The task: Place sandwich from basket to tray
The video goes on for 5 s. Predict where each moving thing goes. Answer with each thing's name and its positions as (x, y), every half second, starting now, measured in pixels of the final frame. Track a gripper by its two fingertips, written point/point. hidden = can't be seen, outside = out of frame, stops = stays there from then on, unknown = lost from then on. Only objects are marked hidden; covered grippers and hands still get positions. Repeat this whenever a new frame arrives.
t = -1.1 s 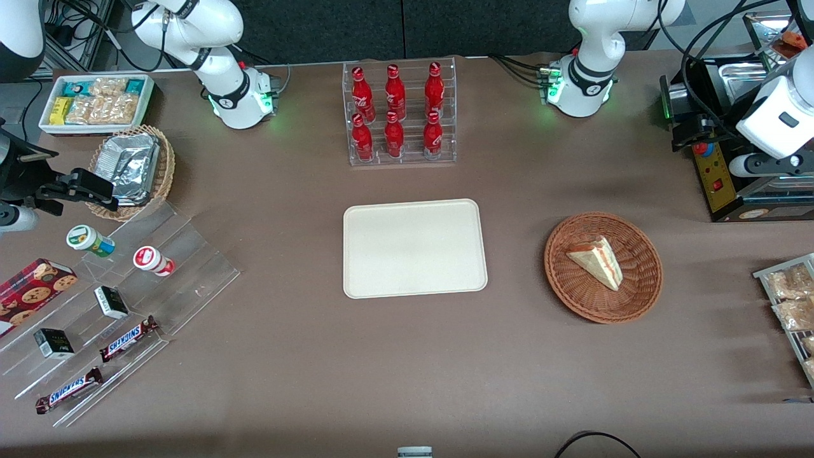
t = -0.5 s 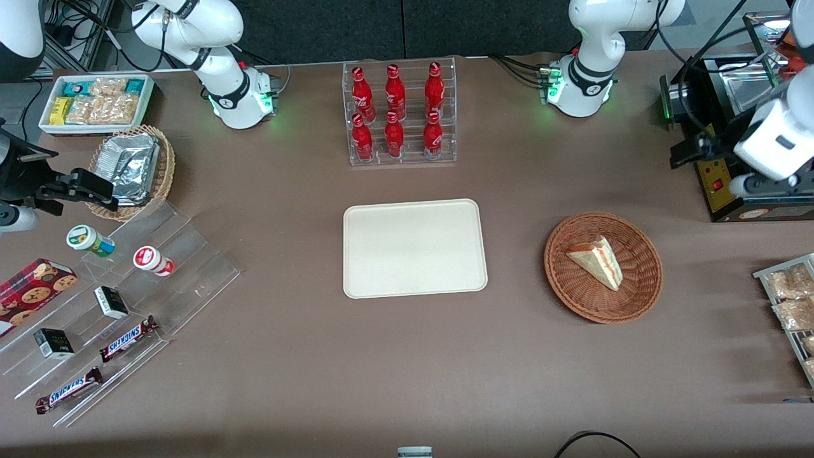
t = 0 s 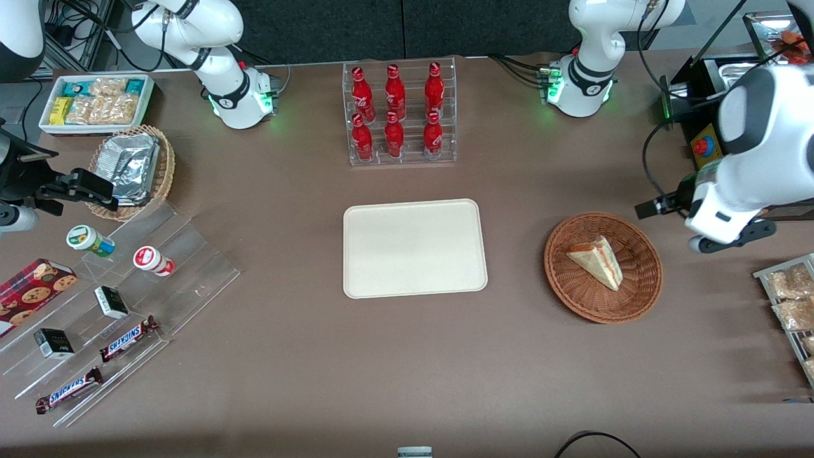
triangular sandwich: (598, 262) (598, 262) (598, 262) (598, 262) (598, 262) (598, 262) (598, 262) (598, 262) (599, 257) (603, 248) (552, 238)
gripper: (640, 212)/(682, 199) (618, 232)/(650, 213) (602, 240)/(631, 219) (596, 256)/(623, 234) (590, 261)/(615, 239) (581, 260)/(605, 238) (581, 261)/(605, 239) (586, 259)/(603, 242) (592, 249)/(598, 243) (601, 233)/(605, 228) (549, 220)/(554, 217)

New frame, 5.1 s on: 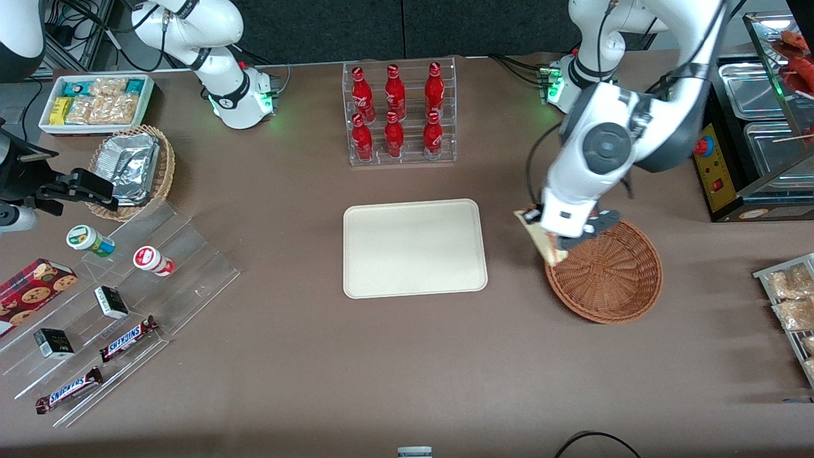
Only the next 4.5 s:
triangular sandwich: (543, 237) (480, 239) (433, 238) (414, 239) (413, 245) stops
gripper: (539, 218)/(544, 215) (473, 216)/(479, 214) (427, 218)/(432, 217) (412, 221)/(417, 221) (412, 228)/(417, 228) (404, 233)/(425, 231) (412, 226)/(450, 219) (501, 208)/(545, 192) (600, 175)/(651, 162) (662, 154)/(716, 147)

